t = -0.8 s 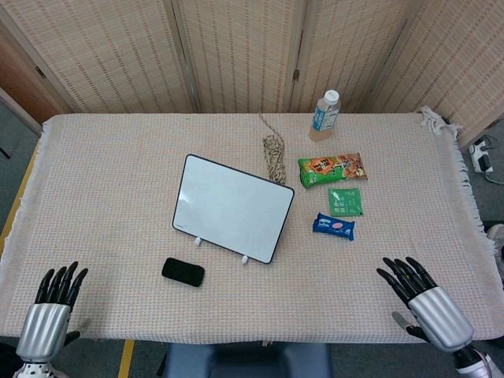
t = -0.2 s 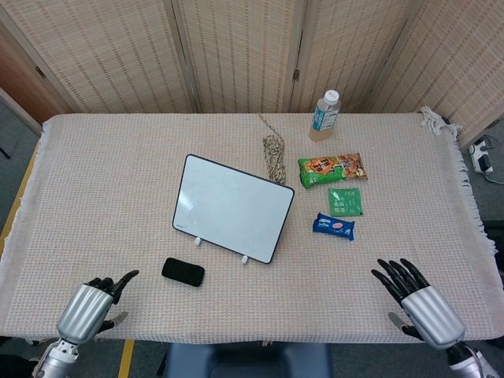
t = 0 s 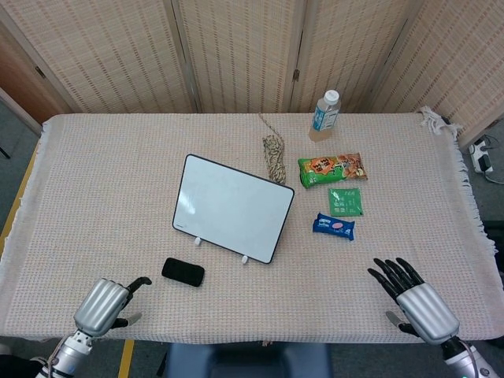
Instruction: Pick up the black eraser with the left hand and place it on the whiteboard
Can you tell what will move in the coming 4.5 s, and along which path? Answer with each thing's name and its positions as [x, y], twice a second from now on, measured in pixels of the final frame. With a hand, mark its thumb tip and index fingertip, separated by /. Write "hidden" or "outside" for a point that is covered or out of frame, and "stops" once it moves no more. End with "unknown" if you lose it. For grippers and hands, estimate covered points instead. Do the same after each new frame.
black eraser: [183, 272] [183, 272] [183, 272] [183, 272] [188, 259] [210, 236] [227, 221] [235, 222] [238, 224] [239, 224]
left robot hand: [141, 314]/[151, 283] [161, 302]/[171, 268] [178, 287]/[195, 259] [178, 284]/[192, 259] [184, 272]/[196, 246] [205, 250]/[217, 226] [223, 235]/[235, 212] [230, 236]/[242, 212] [233, 242]/[250, 211] [221, 252]/[235, 217]
right robot hand: [387, 312]/[368, 269] [383, 312]/[365, 270] [384, 310]/[365, 268] [384, 310]/[365, 268] [384, 312]/[365, 269] [386, 312]/[368, 269] [393, 311]/[377, 267] [399, 313]/[385, 267] [401, 313]/[388, 268] [398, 316]/[383, 272]

